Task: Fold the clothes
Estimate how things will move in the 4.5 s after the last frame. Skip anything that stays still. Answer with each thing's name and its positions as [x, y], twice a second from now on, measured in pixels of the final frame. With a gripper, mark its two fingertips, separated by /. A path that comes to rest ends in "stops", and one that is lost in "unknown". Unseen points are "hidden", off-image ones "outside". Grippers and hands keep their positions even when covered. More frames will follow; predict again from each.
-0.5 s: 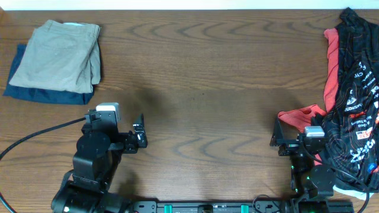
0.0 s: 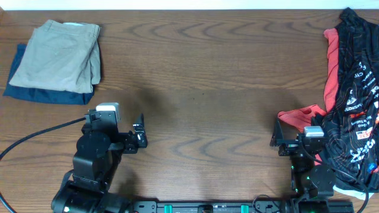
robot's left gripper: [108, 114]/[143, 115] [108, 114]/[143, 115] [100, 122]/[135, 121] [96, 123]/[128, 119] [100, 122]/[130, 118] stops

